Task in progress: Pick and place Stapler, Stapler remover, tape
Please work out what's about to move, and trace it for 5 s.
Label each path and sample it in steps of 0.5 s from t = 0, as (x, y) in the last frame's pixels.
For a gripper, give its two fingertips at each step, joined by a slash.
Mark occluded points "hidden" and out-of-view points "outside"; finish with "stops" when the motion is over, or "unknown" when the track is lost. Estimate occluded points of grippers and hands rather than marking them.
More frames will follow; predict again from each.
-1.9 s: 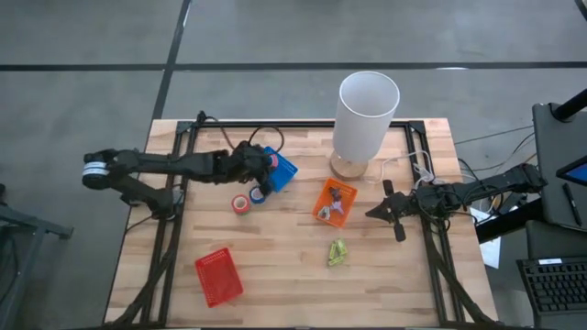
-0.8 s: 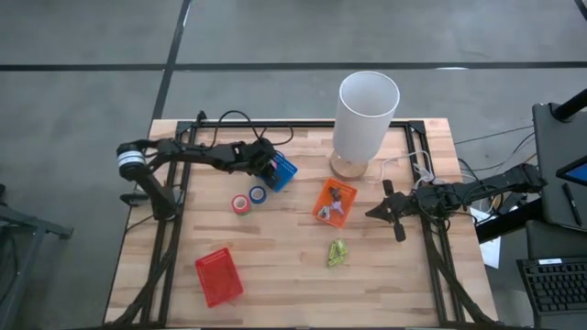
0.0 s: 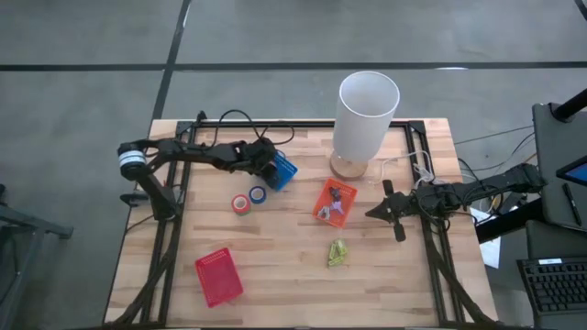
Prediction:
blue tape roll: (258, 194) (258, 194) (258, 194) (258, 194) hidden hidden hidden hidden hidden hidden (279, 183)
robot's left gripper: (274, 165)/(279, 171) (262, 174)/(265, 182) (258, 194)/(259, 202) (261, 198)/(263, 206) (262, 202)/(263, 204) (274, 191)/(274, 193) (280, 173)/(281, 176) (283, 182)/(284, 184) (283, 182)/(284, 185) stops

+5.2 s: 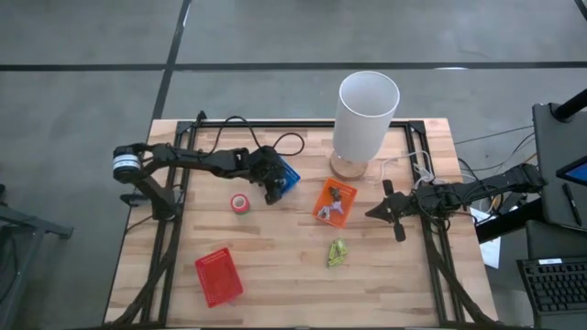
robot's left gripper: (284, 178)/(286, 186) (282, 181)/(284, 188) (280, 178)/(282, 185) (246, 186)/(249, 193) (239, 205)/(241, 211) (245, 204)/(246, 208) (248, 204)/(248, 204) (247, 206)/(247, 207) (248, 204)/(249, 211) stops

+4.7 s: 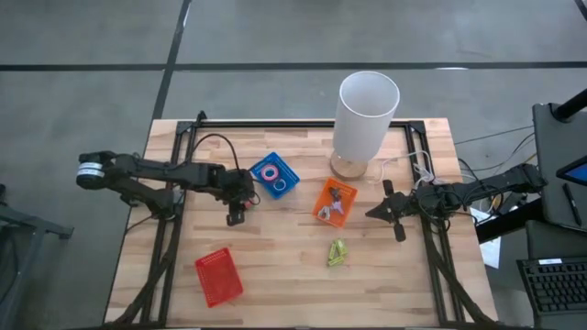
red tape roll: (242, 204) (241, 204) (241, 203) (242, 201) (257, 186) (273, 170) (271, 169) stops
robot's left gripper: (248, 200)/(248, 209) (245, 203)/(246, 211) (245, 204)/(246, 206) (245, 204)/(246, 208) (263, 185)/(264, 188) (276, 175)/(277, 178) (273, 172)/(274, 175) (272, 173)/(272, 176) (269, 171)/(270, 178) (255, 186)/(256, 193) (243, 206)/(244, 215)

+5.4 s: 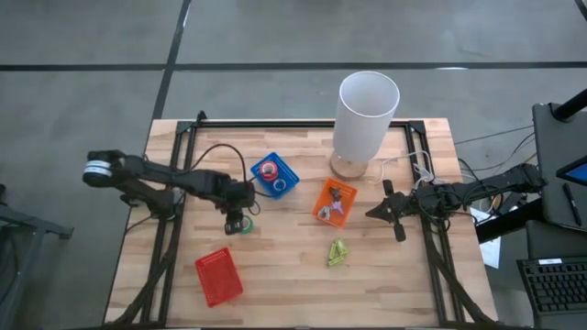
green tape roll: (243, 224) (246, 225) (255, 222) (268, 207) (279, 182) (281, 178) (280, 182) stops
robot's left gripper: (243, 212)/(243, 220) (250, 217)/(250, 224) (255, 218)/(255, 220) (278, 188)/(278, 191) (281, 163)/(281, 166) (281, 172)/(281, 175) (281, 174)/(282, 178) (279, 171)/(281, 178) (289, 179)/(291, 188) (314, 235)/(312, 246) (314, 241)/(311, 252)

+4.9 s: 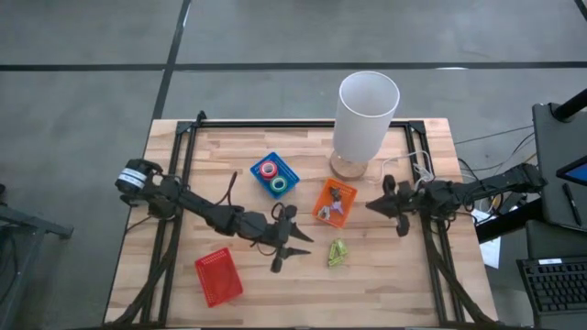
small green stapler: (340, 247) (340, 247) (340, 247) (340, 247) hidden hidden hidden (316, 245) (315, 244) (311, 242) (310, 241)
robot's right gripper: (365, 207)/(365, 207) (368, 227)/(368, 227) (341, 252)/(341, 251) (341, 263)/(340, 255) (340, 268)/(338, 256) (339, 266)/(338, 260) (330, 269)/(329, 266) (323, 249)/(324, 246) (318, 245)/(318, 242) (314, 246)/(314, 243) (313, 243)/(313, 240)

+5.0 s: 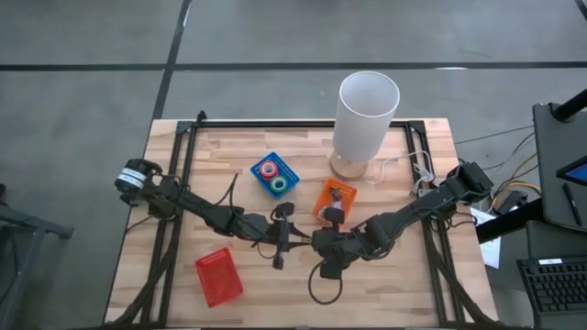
small green stapler: (310, 241) (304, 241) (257, 253) (226, 261) (222, 267) hidden hidden hidden (225, 264) stops
robot's left gripper: (312, 237)/(311, 242) (304, 239)/(304, 243) (255, 251)/(254, 255) (223, 261)/(223, 264) (219, 266)/(220, 270) (224, 258)/(226, 266) (235, 261)/(235, 270) (262, 256)/(258, 268) (275, 237)/(274, 250) (276, 235)/(276, 247) (285, 237)/(284, 249)
robot's right gripper: (313, 243)/(313, 240) (319, 246)/(320, 238) (325, 245)/(326, 236) (330, 243)/(331, 237) (338, 239)/(339, 235) (344, 243)/(347, 235) (339, 253)/(345, 242) (341, 252)/(347, 241) (345, 250)/(347, 244) (344, 257)/(345, 250) (331, 263)/(331, 256)

